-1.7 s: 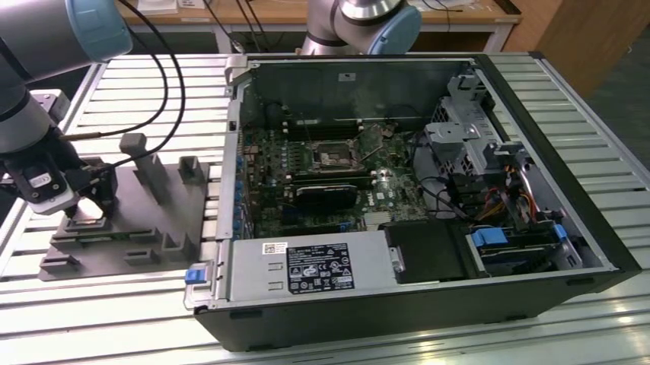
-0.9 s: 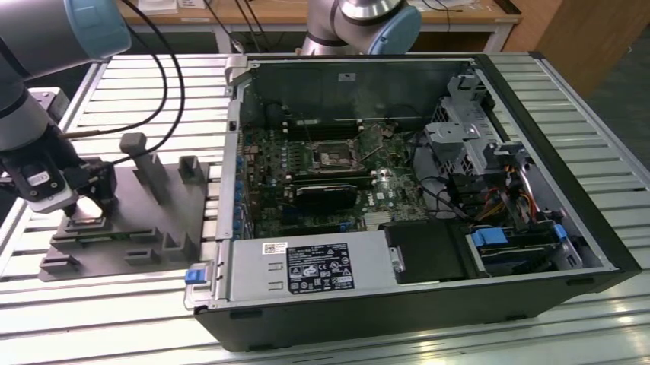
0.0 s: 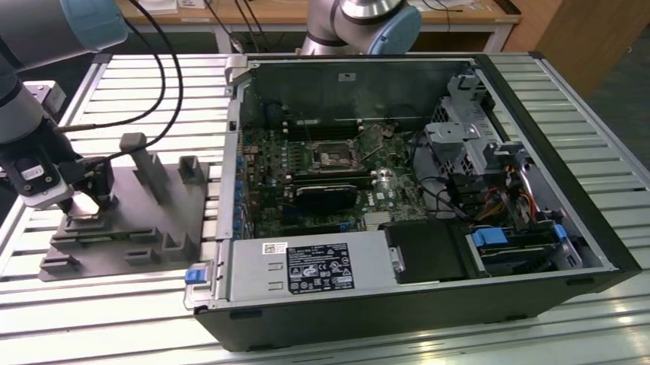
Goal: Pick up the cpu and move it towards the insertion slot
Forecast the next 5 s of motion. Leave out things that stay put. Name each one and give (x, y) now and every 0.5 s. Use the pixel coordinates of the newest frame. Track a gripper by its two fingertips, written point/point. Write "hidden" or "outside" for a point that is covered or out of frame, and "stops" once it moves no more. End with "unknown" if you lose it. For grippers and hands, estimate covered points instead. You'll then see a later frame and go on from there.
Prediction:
square silver CPU chip: (83, 207) (83, 206) (82, 205) (81, 204) (80, 203) (79, 201) (77, 199) (75, 197) (74, 194) stops
gripper: (105, 206)/(74, 208) (105, 206)/(74, 208) (104, 205)/(73, 207) (103, 203)/(72, 205) (102, 202)/(71, 204) (101, 201)/(70, 203) (100, 199)/(68, 202) (98, 198)/(67, 200) (97, 196)/(65, 198) stops

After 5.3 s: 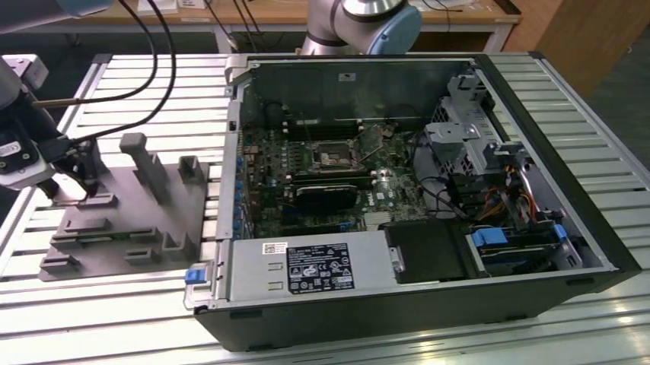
square silver CPU chip: (69, 190) (68, 188) (67, 187) (66, 187) (66, 186) (65, 185) (64, 184) (62, 181) (61, 180) (59, 177) (57, 175)
gripper: (93, 192)/(60, 194) (92, 190)/(59, 193) (91, 189)/(58, 192) (90, 188)/(57, 190) (89, 188)/(56, 190) (89, 187)/(55, 189) (88, 186)/(54, 188) (86, 184)/(53, 186) (85, 182)/(51, 184) (83, 180)/(49, 182) (81, 178)/(46, 180)

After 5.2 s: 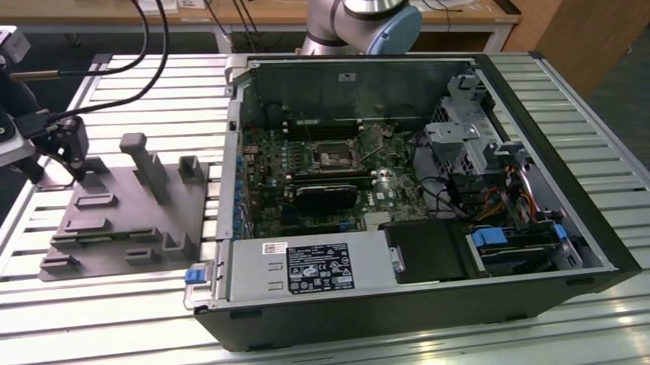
square silver CPU chip: (56, 174) (53, 172) (51, 169) (48, 166) (45, 163) (42, 160) (38, 157) (35, 153) (31, 150) (27, 146) (24, 142)
gripper: (80, 177)/(46, 179) (78, 174)/(43, 176) (76, 171)/(40, 173) (73, 168)/(37, 170) (70, 165)/(34, 167) (67, 161)/(31, 163) (64, 157)/(27, 159) (61, 154)/(23, 156) (58, 150)/(20, 152) (56, 147)/(17, 149) (53, 144)/(14, 146)

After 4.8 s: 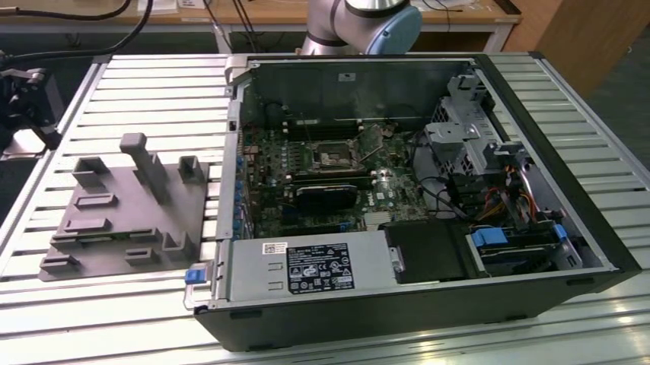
square silver CPU chip: (25, 144) (22, 140) (18, 136) (13, 131) (12, 128) (14, 127) (17, 127) (19, 127) (20, 127) stops
gripper: (54, 145)/(15, 147) (51, 141)/(12, 143) (48, 137)/(7, 139) (44, 132)/(3, 134) (41, 128)/outside (45, 128)/(4, 130) (48, 128)/(6, 130) (49, 128)/(7, 130) (50, 128)/(9, 130) stops

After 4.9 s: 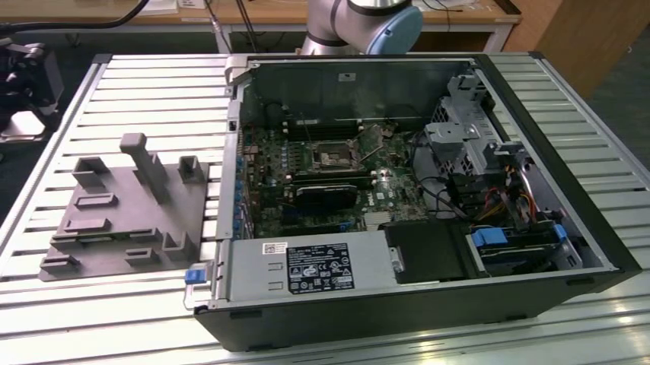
square silver CPU chip: (24, 126) (27, 126) (30, 125) (33, 125) (37, 124) (34, 119) (32, 114) (33, 110) (37, 107) (41, 104) (44, 103)
gripper: (54, 127)/(13, 129) (56, 127)/(15, 129) (60, 127)/(19, 129) (64, 127)/(24, 128) (66, 125)/(25, 127) (63, 120)/(22, 122) (62, 116)/(20, 117) (64, 111)/(21, 113) (71, 110)/(29, 111) (71, 106)/(28, 108) (72, 104)/(29, 105)

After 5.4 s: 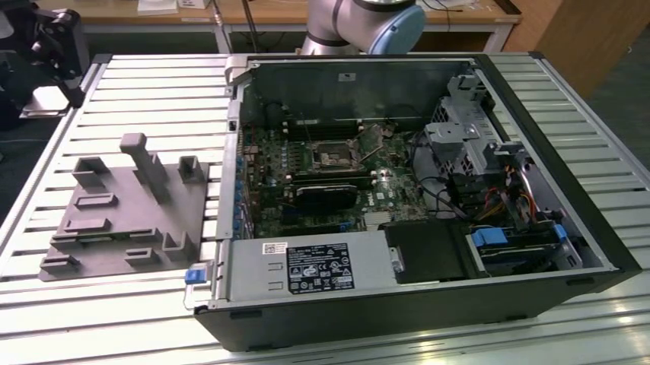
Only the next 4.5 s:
square silver CPU chip: (47, 101) (54, 101) (62, 100) (70, 100) (77, 100) (84, 99) (91, 99) (99, 98) (106, 98) (116, 97)
gripper: (77, 103)/(34, 105) (84, 103)/(41, 104) (92, 103)/(49, 104) (99, 103)/(57, 104) (106, 103)/(64, 104) (113, 102)/(71, 104) (119, 102)/(77, 103) (126, 102)/(84, 103) (133, 102)/(91, 103) (142, 102)/(101, 103)

